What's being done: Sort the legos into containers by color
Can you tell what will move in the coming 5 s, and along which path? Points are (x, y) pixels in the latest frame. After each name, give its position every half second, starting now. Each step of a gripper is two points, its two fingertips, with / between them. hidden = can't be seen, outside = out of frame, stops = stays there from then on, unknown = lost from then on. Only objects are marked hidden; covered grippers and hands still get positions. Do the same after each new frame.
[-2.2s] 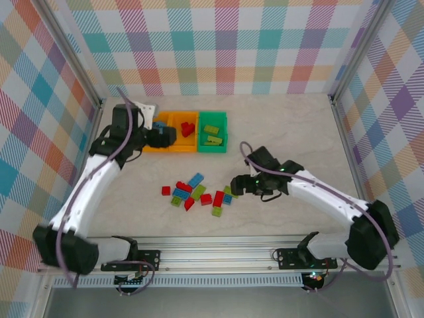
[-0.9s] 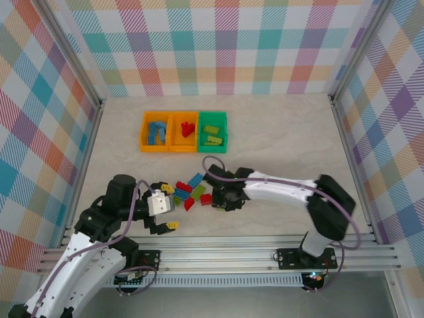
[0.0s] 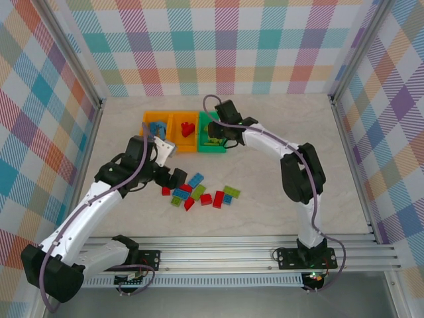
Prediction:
small red brick: (166, 191) (166, 191) (166, 191) (165, 192) (171, 176) (179, 155) (185, 140) stops
robot's left gripper: (162, 163)/(183, 175) (158, 178)/(176, 171) (158, 194)/(171, 188) (161, 193)/(167, 190) (172, 133)/(178, 130) (175, 127)/(186, 123) (165, 141)/(183, 141) (156, 183)/(173, 197) (159, 186)/(174, 205) (165, 184)/(179, 205) (155, 179)/(174, 197)
robot's right gripper: (213, 130)/(222, 129) (224, 133)/(239, 132) (241, 162)/(258, 159) (234, 166)/(250, 165) (230, 164)/(247, 165) (234, 163)/(252, 164) (209, 188)/(228, 185) (199, 202)/(212, 196) (202, 201)/(209, 197) (192, 159)/(200, 157) (183, 134)/(191, 131)

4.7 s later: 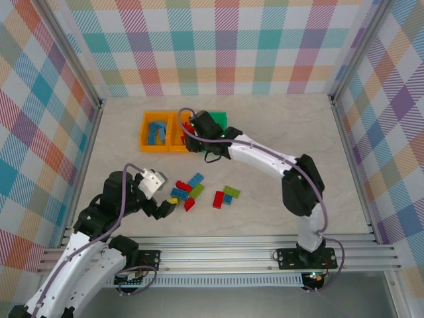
small green brick: (176, 201) (176, 201) (176, 201) (176, 201) hidden hidden hidden hidden (217, 141) stops
robot's left gripper: (158, 179)/(175, 199) (154, 178)/(173, 196) (150, 175)/(172, 180) (164, 200)/(177, 193) (173, 201)/(184, 201) (173, 200)/(180, 200) (202, 142)/(208, 141) (205, 128)/(218, 128) (185, 168)/(200, 170) (161, 170)/(180, 182) (196, 186)/(213, 192)
robot's right gripper: (189, 142)/(198, 140) (180, 134)/(193, 129) (203, 151)/(220, 144) (224, 186)/(242, 181) (221, 183)/(239, 178) (220, 180)/(239, 176) (223, 175)/(243, 171) (229, 177)/(249, 174) (229, 195)/(246, 198) (223, 201)/(239, 205) (240, 187)/(256, 195)

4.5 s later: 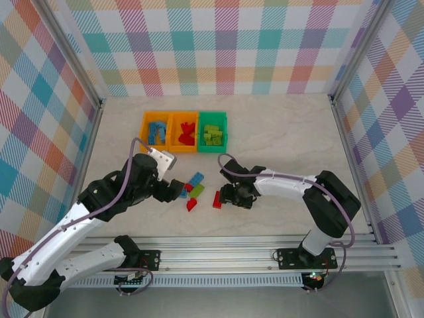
small blue brick: (227, 199) hidden hidden hidden hidden (154, 134) (150, 139) stops
robot's left gripper: (161, 170)/(180, 182) (197, 187)/(213, 192) (227, 200)/(241, 206) (228, 199)/(238, 204) (226, 179)/(232, 181) (155, 122)/(161, 120) (149, 124)/(161, 119) (159, 152)/(179, 163) (157, 173)/(174, 188) (156, 173)/(175, 188) (148, 166)/(170, 181)
robot's right gripper: (223, 201)/(239, 205) (241, 187)/(257, 195) (261, 186)/(277, 197) (262, 188)/(278, 199) (256, 187)/(271, 196) (252, 185)/(267, 193) (249, 181)/(264, 188) (216, 196)/(235, 200) (216, 201)/(227, 202) (210, 173)/(216, 174) (186, 128)/(192, 128)

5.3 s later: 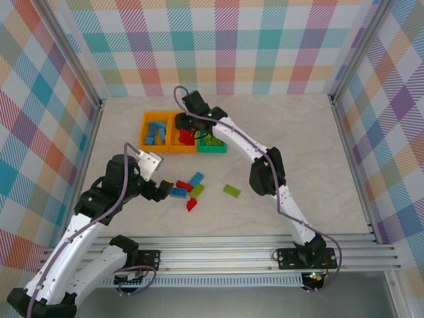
long blue brick: (178, 192) (178, 192) (178, 192) (178, 193) (176, 194) (175, 196) hidden (157, 131) stops
robot's left gripper: (147, 166)/(169, 181) (148, 167)/(170, 181) (156, 179)/(173, 173) (169, 202)/(179, 192) (173, 197)/(183, 188) (173, 197)/(176, 194) (144, 134)/(148, 130) (150, 127)/(158, 120) (152, 127)/(166, 124) (159, 192)/(172, 208) (156, 182)/(171, 201)
robot's right gripper: (180, 122)/(190, 122) (185, 135)/(200, 130) (209, 149)/(230, 135) (223, 178)/(244, 168) (220, 176)/(242, 168) (215, 184)/(236, 177) (215, 180)/(236, 173) (220, 181)/(241, 174) (216, 178)/(239, 173) (200, 179)/(221, 176) (183, 177)/(203, 176)

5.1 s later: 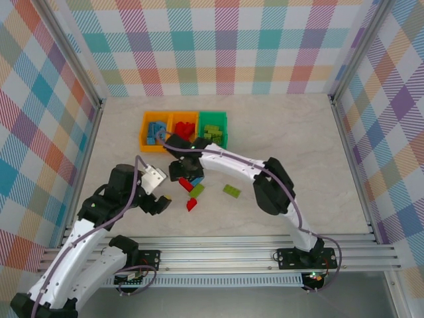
long red studded brick: (185, 184) (186, 184) (185, 185) (180, 145) (180, 137) stops
long blue brick: (197, 179) (197, 178) (197, 179) (197, 179) (197, 179) (197, 179) hidden (193, 178) hidden (160, 136) hidden
robot's left gripper: (151, 180)/(167, 197) (133, 176)/(155, 191) (133, 176)/(155, 191) (134, 176)/(156, 190) (135, 175)/(157, 190) (157, 173)/(178, 178) (187, 175)/(207, 180) (192, 174)/(200, 176) (157, 135)/(164, 134) (148, 124)/(161, 119) (164, 141)/(186, 152)
robot's right gripper: (176, 177)/(192, 175) (175, 182)/(186, 177) (181, 183)/(186, 180) (176, 139)/(181, 137) (183, 134)/(194, 129) (198, 133)/(215, 120) (233, 180)/(253, 163) (226, 192)/(245, 181) (219, 187)/(239, 179) (224, 187)/(246, 180) (227, 200)/(249, 191)

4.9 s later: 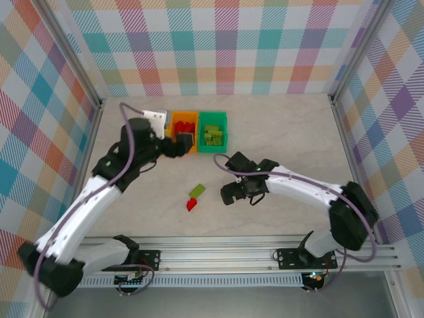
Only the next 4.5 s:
red wedge brick: (191, 205) (191, 205) (191, 205) (191, 205) (191, 205) (192, 205) (192, 205) (193, 205) hidden (185, 137)
robot's left gripper: (168, 132)/(188, 135) (165, 184)/(179, 206) (179, 180)/(188, 205) (177, 181)/(187, 205) (176, 180)/(188, 202) (185, 171)/(205, 182) (184, 193)/(199, 199) (191, 202)/(196, 203) (182, 150)/(187, 151) (177, 124)/(188, 125)
robot's right gripper: (228, 198)/(250, 190) (225, 196)/(238, 190) (229, 194)/(236, 191) (208, 140)/(215, 139) (209, 130)/(222, 128) (226, 160)/(242, 155) (238, 188)/(254, 184) (236, 189)/(254, 184) (232, 187)/(250, 183) (234, 183)/(253, 181)

